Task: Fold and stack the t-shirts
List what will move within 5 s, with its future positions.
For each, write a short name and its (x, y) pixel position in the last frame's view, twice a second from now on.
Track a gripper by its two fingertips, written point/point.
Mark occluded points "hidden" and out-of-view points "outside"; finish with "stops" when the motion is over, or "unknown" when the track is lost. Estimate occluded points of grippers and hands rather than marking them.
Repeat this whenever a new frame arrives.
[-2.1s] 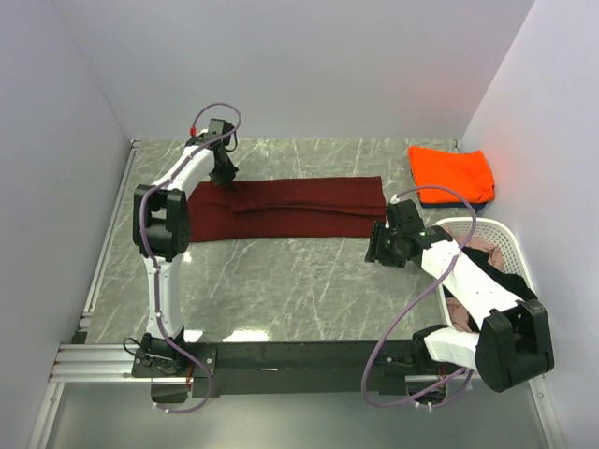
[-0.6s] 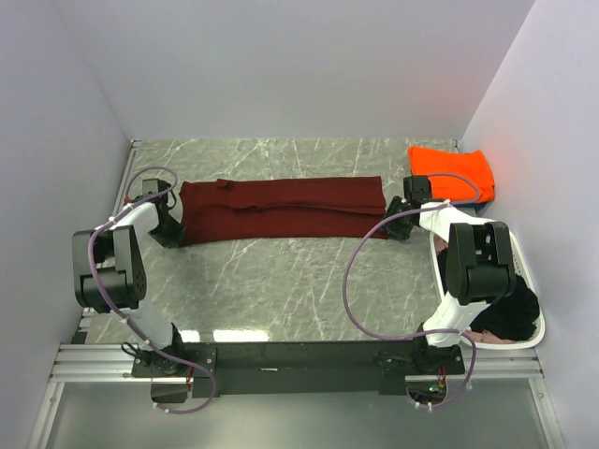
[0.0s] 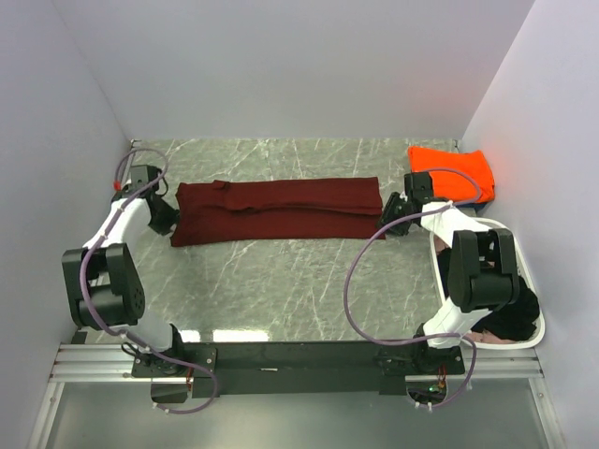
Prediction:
dark red t-shirt: (278, 211) (278, 211) (265, 222) (260, 226) stops
robot's left gripper: (172, 230)/(177, 225) (188, 240)/(190, 238) (168, 265)/(174, 259) (161, 248)/(171, 237) (172, 252)/(184, 243) (187, 252)/(200, 244) (211, 253)/(217, 249) (203, 252)/(215, 242) (201, 232)/(211, 221) (204, 232)/(212, 223) (210, 227)/(210, 227)
robot's right gripper: (375, 226)/(383, 231) (375, 231)/(382, 235) (388, 252)/(396, 256) (340, 224)/(346, 226) (328, 212)/(333, 214) (340, 207)/(346, 210) (347, 235)/(353, 237) (350, 237)/(357, 239) (356, 237)/(362, 239) (357, 243)/(364, 245) (358, 243)/(364, 245)

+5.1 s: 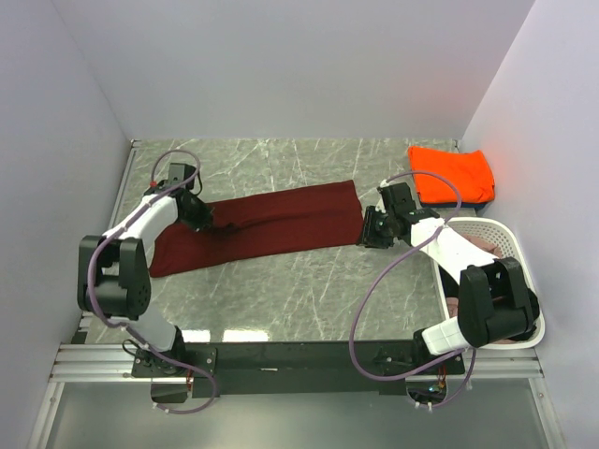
dark red t-shirt: (259, 228) (259, 228) (259, 228) (259, 228) (261, 230) (280, 241) stops
robot's left gripper: (212, 223)/(212, 223) (220, 237)/(221, 235) (204, 245)/(216, 229) (176, 227)/(195, 207) (173, 262)/(188, 244) (177, 280)/(191, 260) (206, 231)/(210, 226) (229, 225)/(231, 223) (221, 211)/(228, 205) (207, 223)/(217, 213) (211, 221)/(220, 214)
robot's right gripper: (358, 243)/(364, 245) (358, 246)/(365, 247) (357, 247)/(363, 249) (313, 236)/(318, 237) (310, 242)/(316, 244) (343, 259)/(349, 263) (328, 251)/(334, 252) (321, 248)/(326, 249) (270, 235)/(275, 236) (252, 245)/(258, 247) (248, 250)/(253, 251)

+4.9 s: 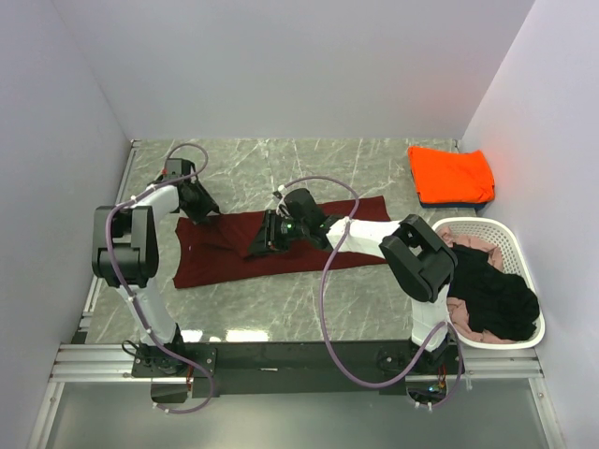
robot's left gripper: (211, 219)/(219, 212) (213, 219)/(219, 214) (215, 217)/(221, 212) (218, 219)/(220, 218) (219, 217)/(219, 217) (219, 217)/(219, 217) (218, 218)/(218, 218) (218, 207)/(218, 207) (217, 201)/(217, 201) (210, 206)/(210, 206) (208, 207)/(208, 207)
robot's right gripper: (248, 250)/(253, 252) (248, 250)/(253, 252) (248, 250)/(253, 252) (249, 255)/(254, 257) (246, 254)/(254, 258) (244, 254)/(252, 260) (242, 254)/(249, 259) (249, 251)/(249, 251) (253, 234)/(253, 234) stops

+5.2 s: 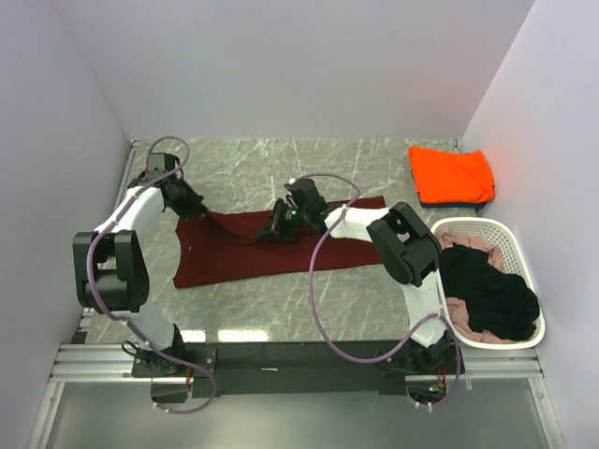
dark red t-shirt: (284, 242) (284, 243) (284, 243) (284, 243) (284, 243) (284, 243) (285, 241) (285, 239) (281, 245) (270, 261) (259, 276)
robot's left gripper: (208, 211)/(208, 211) (207, 222)/(207, 222) (204, 223)/(204, 223) (205, 234)/(205, 234) (200, 235)/(207, 228) (218, 220)/(219, 220) (225, 229)/(225, 229) (211, 212)/(216, 208) (203, 249)/(209, 244) (200, 232)/(205, 229) (207, 197)/(216, 193)
robot's right gripper: (256, 237)/(256, 237) (258, 243)/(258, 243) (260, 246)/(260, 246) (260, 248)/(260, 248) (268, 249)/(273, 251) (242, 226)/(247, 227) (252, 246)/(256, 248) (294, 225)/(301, 226) (327, 246)/(337, 246) (310, 271)/(320, 269) (243, 337)/(251, 331)

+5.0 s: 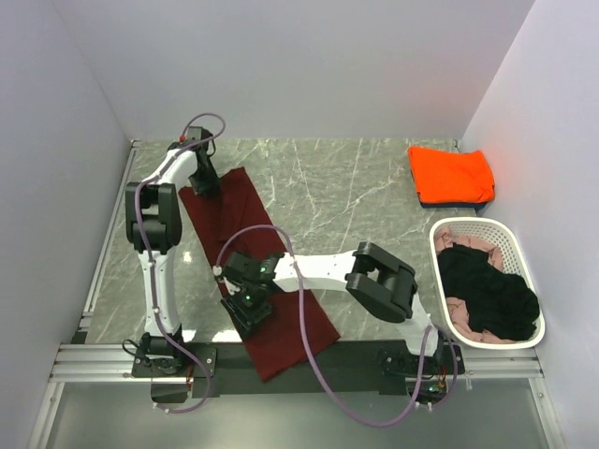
dark red t-shirt: (259, 276) (256, 264) stops
robot's left gripper: (207, 197)/(216, 193) (211, 177)/(230, 169) (208, 179)/(219, 172) (229, 239)/(232, 237) (232, 222)/(239, 219) (230, 220)/(240, 220) (230, 222)/(239, 223) (236, 220)/(236, 220) (249, 214)/(249, 214) (248, 221)/(262, 221) (234, 197)/(248, 193)
robot's right gripper: (243, 337)/(251, 331) (266, 290)/(277, 284) (309, 291)/(320, 287) (308, 294)/(318, 291) (310, 294)/(320, 291) (310, 294)/(321, 291) (312, 295)/(323, 292) (313, 297)/(324, 293) (314, 296)/(325, 293) (313, 295)/(324, 292) (306, 290)/(316, 288)

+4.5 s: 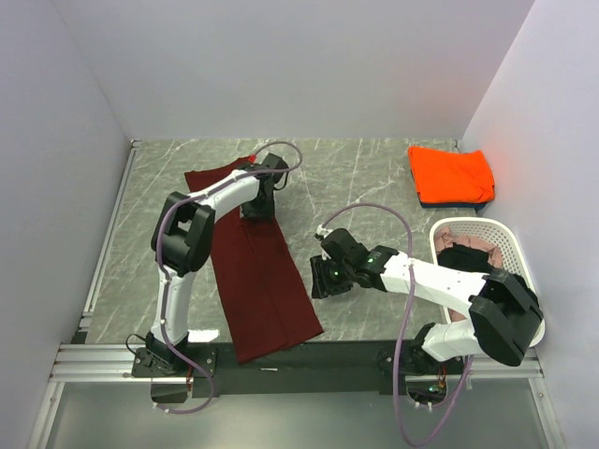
dark red t-shirt: (256, 264) (256, 264) (256, 264) (264, 268) (275, 275) stops
robot's left gripper: (248, 220)/(263, 220) (231, 199)/(245, 195) (217, 227)/(230, 222) (235, 234)/(247, 230) (239, 223)/(253, 220) (248, 218)/(262, 218) (260, 218)/(266, 218) (265, 222)/(270, 222) (264, 226)/(270, 226) stops
robot's right gripper: (313, 295)/(324, 292) (305, 289)/(315, 288) (298, 290)/(305, 289) (314, 304)/(314, 304) (320, 282)/(327, 282) (292, 201)/(297, 203) (276, 194)/(280, 197) (274, 189)/(277, 192) (274, 192)/(277, 194) (272, 192)/(272, 192) (279, 185)/(279, 185)

